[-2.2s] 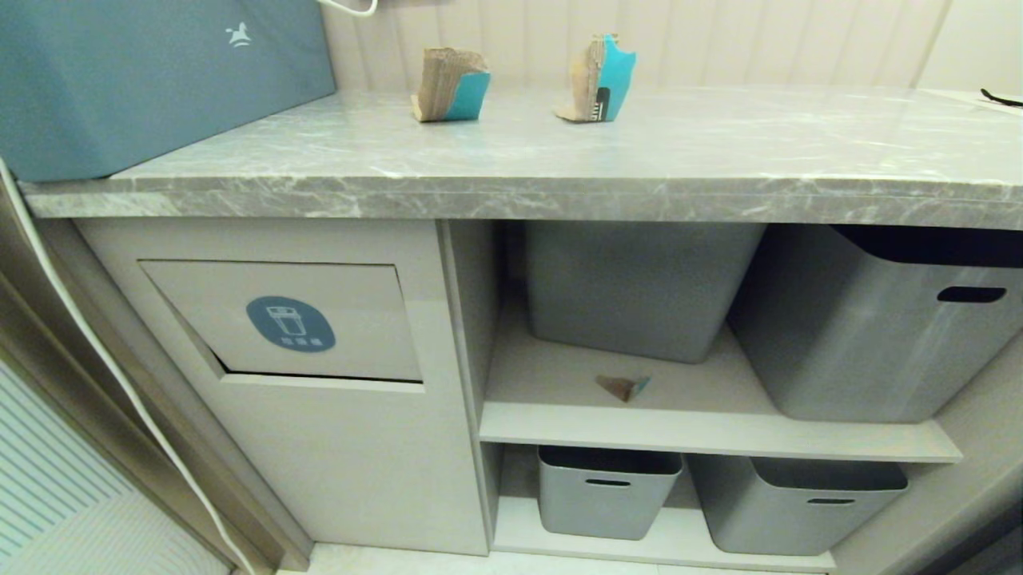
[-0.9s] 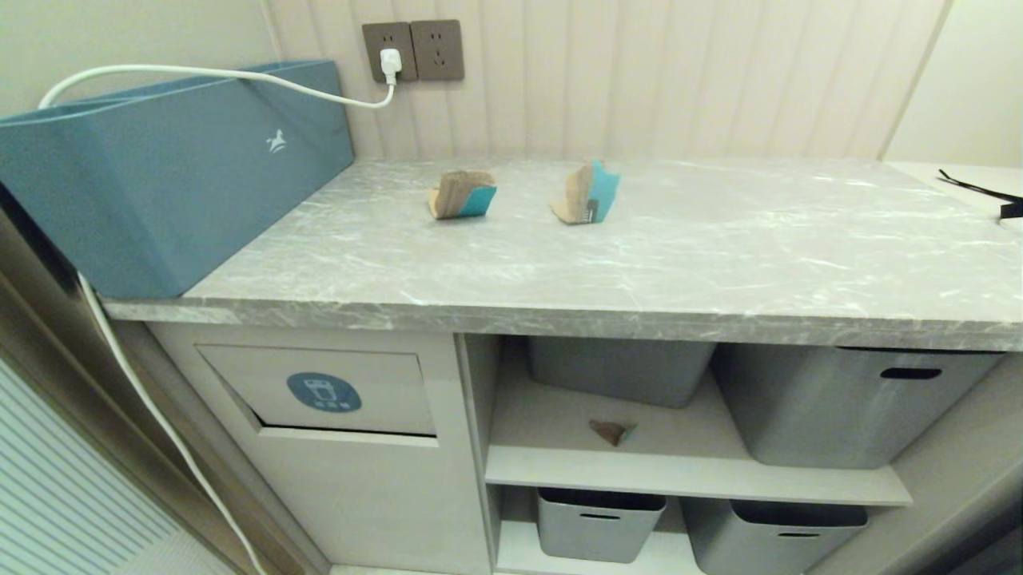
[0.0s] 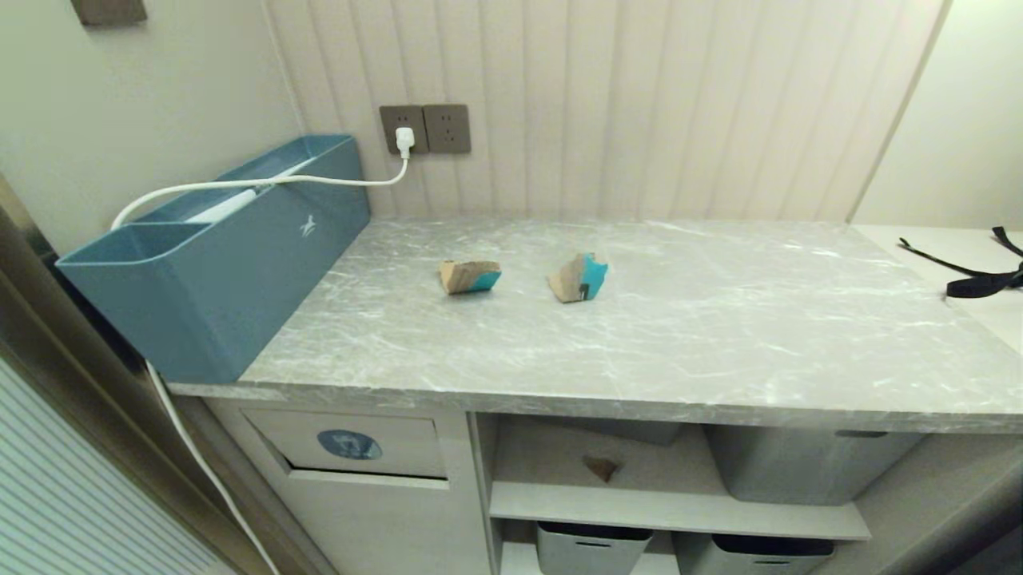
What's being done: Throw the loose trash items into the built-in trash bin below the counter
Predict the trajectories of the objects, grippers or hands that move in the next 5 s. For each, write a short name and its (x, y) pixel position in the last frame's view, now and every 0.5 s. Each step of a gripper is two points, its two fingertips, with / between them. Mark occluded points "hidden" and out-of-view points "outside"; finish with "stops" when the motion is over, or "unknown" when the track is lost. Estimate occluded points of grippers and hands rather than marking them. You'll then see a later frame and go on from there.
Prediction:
folded cardboard scrap with blue patch: (470, 276) (473, 314) (473, 317) (473, 318) (473, 319) (473, 319) (473, 319) (473, 319) (473, 319) (473, 319) (479, 310)
cardboard scrap with blue and black print: (579, 278) (574, 317) stops
trash bin flap with blue logo: (348, 442) (360, 468) stops
robot's left gripper: outside outside outside outside (229, 293)/(276, 307) (402, 257)/(449, 282) (456, 262)/(500, 290) (479, 292)/(522, 322) (476, 304)/(519, 334) (483, 310)/(510, 328) (496, 319)/(497, 320)

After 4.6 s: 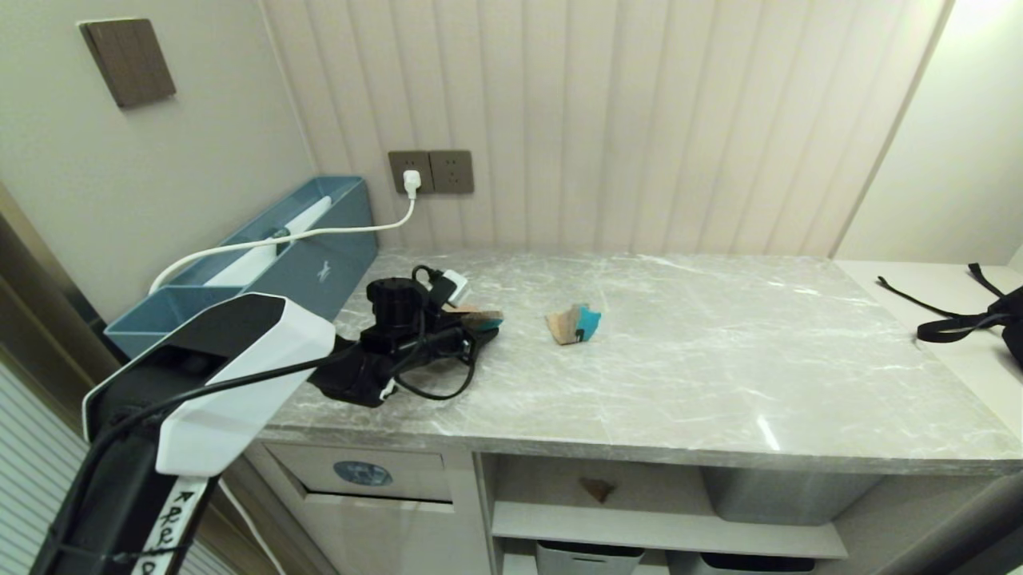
folded cardboard scrap with blue patch: (473, 319) (481, 307) (473, 278) (415, 249) (294, 325) (227, 429) (223, 514) (194, 511) (178, 506) (181, 473) (196, 440)
cardboard scrap with blue and black print: (574, 324) (574, 324) (574, 324) (574, 324) (574, 324) (576, 311) (579, 280) (584, 234) (589, 180) (595, 117) (599, 81)
trash bin flap with blue logo: (363, 473) (363, 473) (363, 473) (363, 473) (363, 473) (358, 464) (348, 443) (333, 415) (316, 381) (296, 343) (285, 322)
robot's left gripper: (485, 313)/(508, 328) (496, 318)/(497, 319) (488, 290)/(489, 291) (438, 247)/(440, 248) (315, 329)/(317, 329) (224, 431)/(226, 431) (247, 524)/(249, 524) (207, 511)/(209, 510) (162, 502)/(164, 502) (201, 454)/(204, 454) (213, 455)/(216, 455)

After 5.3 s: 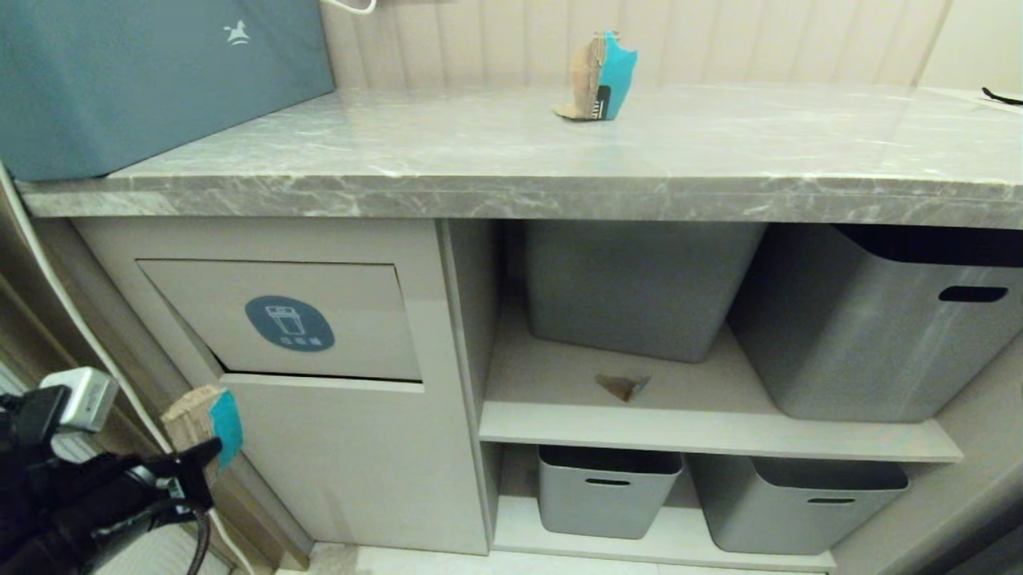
folded cardboard scrap with blue patch: (203, 431) (236, 386) (267, 354) (291, 327) hidden hidden hidden hidden hidden (301, 358) (304, 367)
trash bin flap with blue logo: (284, 319) (284, 319) (285, 311) (290, 294) (290, 292) (290, 294) (291, 292) (292, 290) (290, 296) stops
robot's left gripper: (223, 437)/(225, 437) (251, 399)/(254, 399) (289, 355)/(291, 355) (311, 329)/(313, 329) (318, 319)/(323, 319) (302, 321)/(342, 318) (304, 303)/(358, 297) (341, 310)/(398, 303) (338, 333)/(398, 324) (321, 356)/(386, 346) (329, 370)/(396, 361)

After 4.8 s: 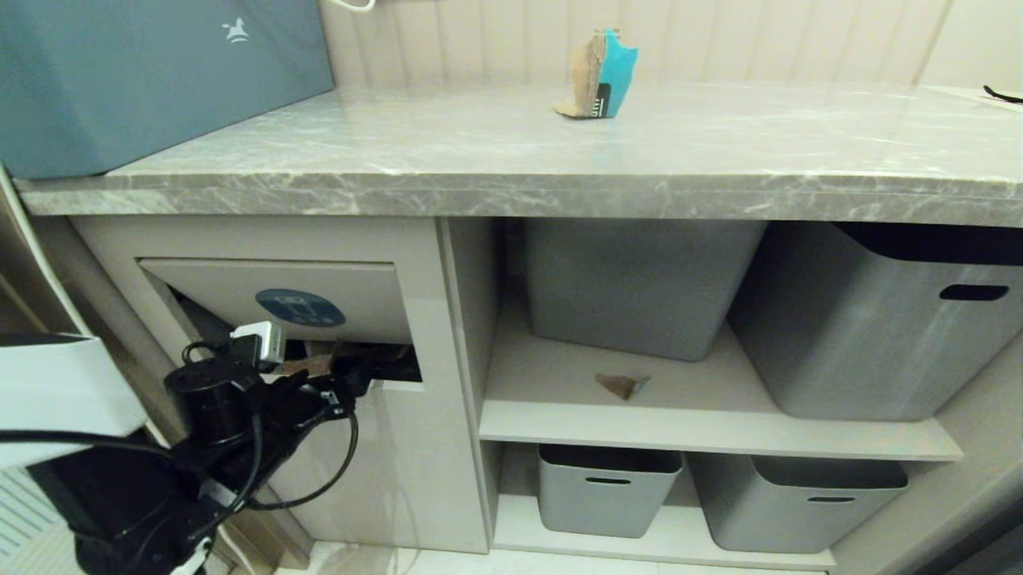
robot's left gripper: (317, 370)/(384, 360) (332, 366)/(399, 353) (346, 363)/(382, 354) (350, 338)/(352, 338) (340, 337)/(342, 337) (343, 345)/(344, 345) (357, 331)/(358, 330) (354, 351)/(356, 351) (339, 374)/(341, 373) (288, 404)/(290, 404) (144, 457)/(146, 457)

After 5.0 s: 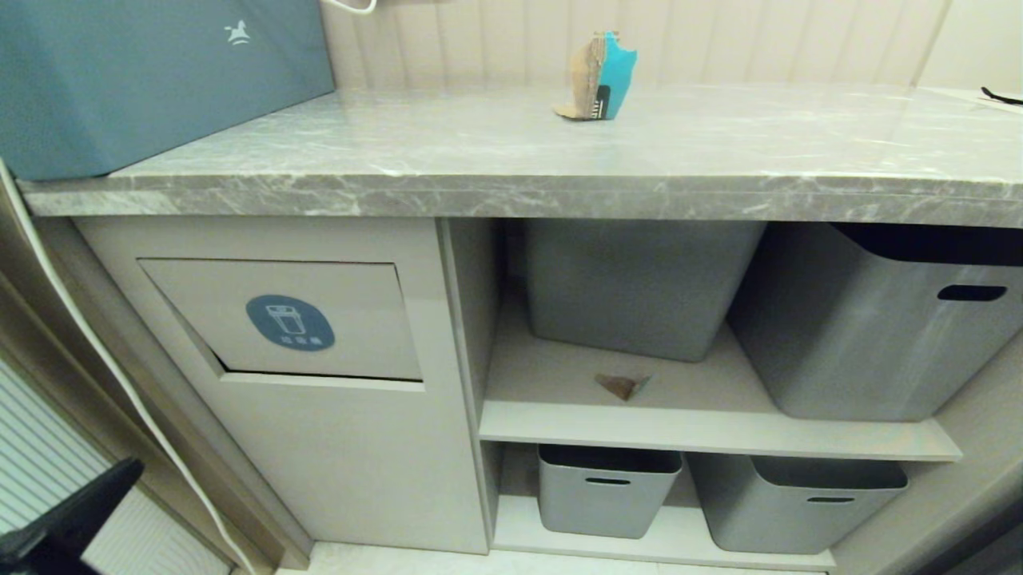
cardboard scrap with blue and black print: (599, 78) (598, 81) (598, 81) (598, 81) (598, 81) (598, 81) (596, 104) (590, 161) (585, 217) (580, 268) (576, 304)
trash bin flap with blue logo: (284, 319) (284, 319) (284, 319) (284, 319) (284, 319) (284, 319) (292, 333) (310, 368) (328, 403) (345, 435) (356, 459)
robot's left gripper: (144, 457)/(146, 457) outside outside outside outside stops

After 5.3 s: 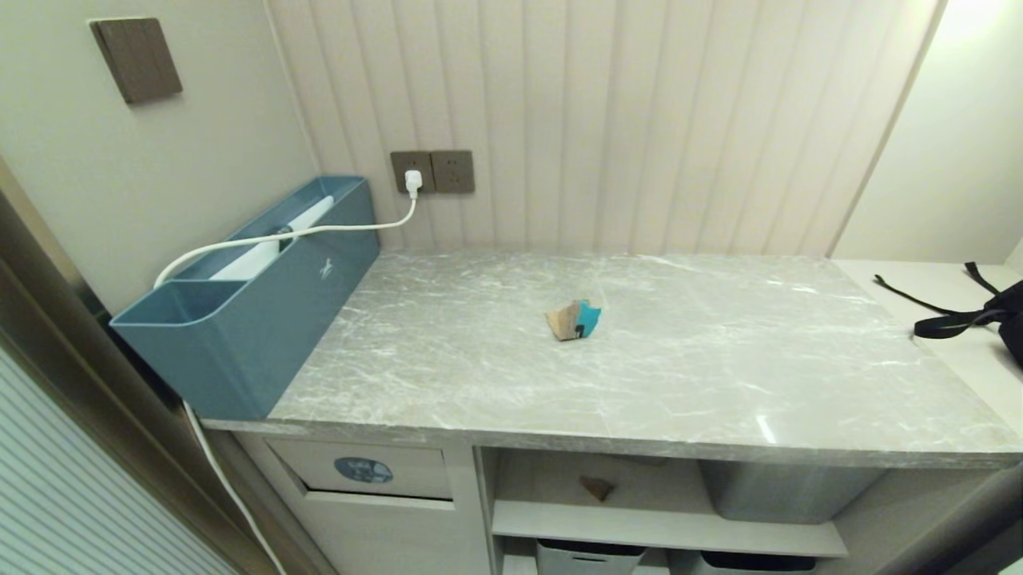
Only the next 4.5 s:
cardboard scrap with blue and black print: (574, 319) (574, 319) (574, 319) (574, 319) (574, 319) (574, 319) (574, 319) (578, 318) (582, 300) (585, 272)
robot's left gripper: outside outside (276, 236)/(278, 236) (515, 274)/(552, 286) (557, 228)/(609, 249) (578, 269)/(632, 295) (572, 300)/(627, 325) (584, 312)/(615, 325) (606, 311)/(607, 311) (624, 284)/(626, 284)

